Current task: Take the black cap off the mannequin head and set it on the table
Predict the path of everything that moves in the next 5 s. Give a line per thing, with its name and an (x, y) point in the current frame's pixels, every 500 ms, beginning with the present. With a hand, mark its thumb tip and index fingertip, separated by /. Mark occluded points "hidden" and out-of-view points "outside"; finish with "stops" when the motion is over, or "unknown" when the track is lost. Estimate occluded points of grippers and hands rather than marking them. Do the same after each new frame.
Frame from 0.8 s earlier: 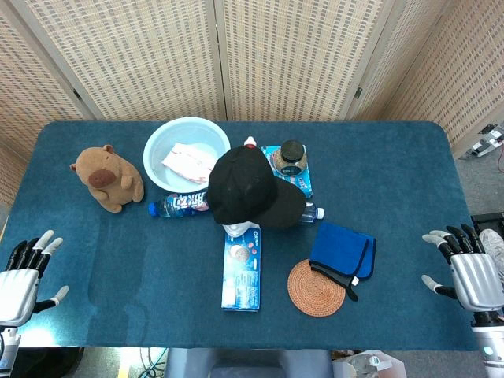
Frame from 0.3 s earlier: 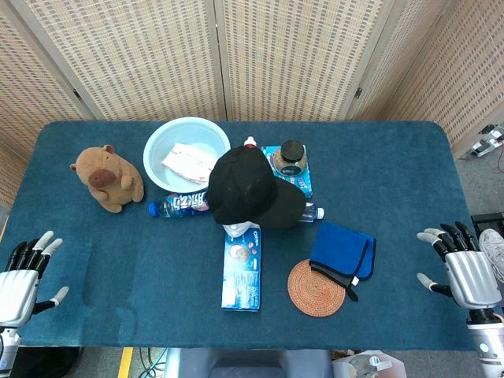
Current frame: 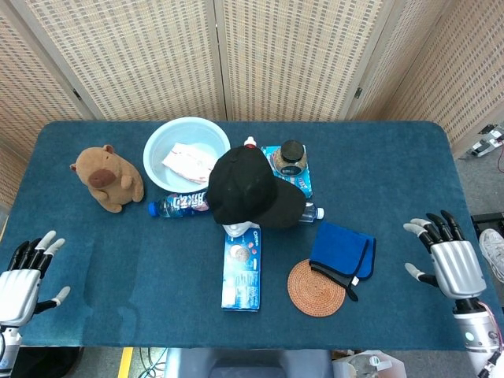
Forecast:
black baseball cap: (254, 189) (254, 189) (254, 189) (254, 189) (253, 188) (252, 186) (251, 184) (250, 180) (255, 163) (270, 135) (315, 134)
left robot hand: (68, 287)/(64, 240) (67, 290)/(62, 243) (67, 291)/(62, 243) (66, 290)/(62, 244) (65, 290)/(61, 245) stops
right robot hand: (406, 265)/(404, 226) (359, 239)/(354, 208) (320, 220)/(314, 197) (310, 217)/(304, 197) (302, 213)/(296, 197) (300, 208)/(295, 194) (297, 201)/(294, 185) (296, 191)/(294, 174) (298, 178)/(297, 162) (312, 168)/(312, 153) (363, 172)/(363, 152)

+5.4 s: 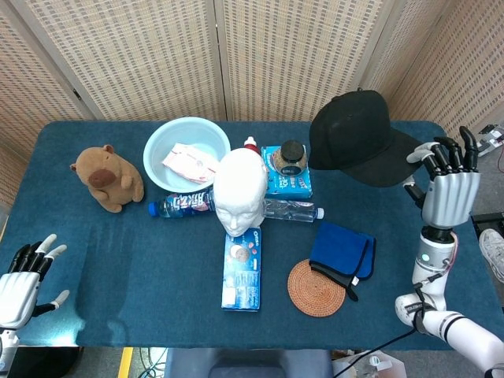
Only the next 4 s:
black baseball cap: (361, 140) (386, 156) (383, 168) (366, 175) (359, 183) (354, 185) stops
right robot hand: (406, 180)/(408, 160) (425, 190)/(427, 173) (417, 196)/(419, 182) (393, 212)/(392, 201) (373, 225)/(374, 199) (366, 231)/(367, 189) (377, 235)/(379, 192) (402, 244)/(405, 206) (431, 265)/(436, 226)

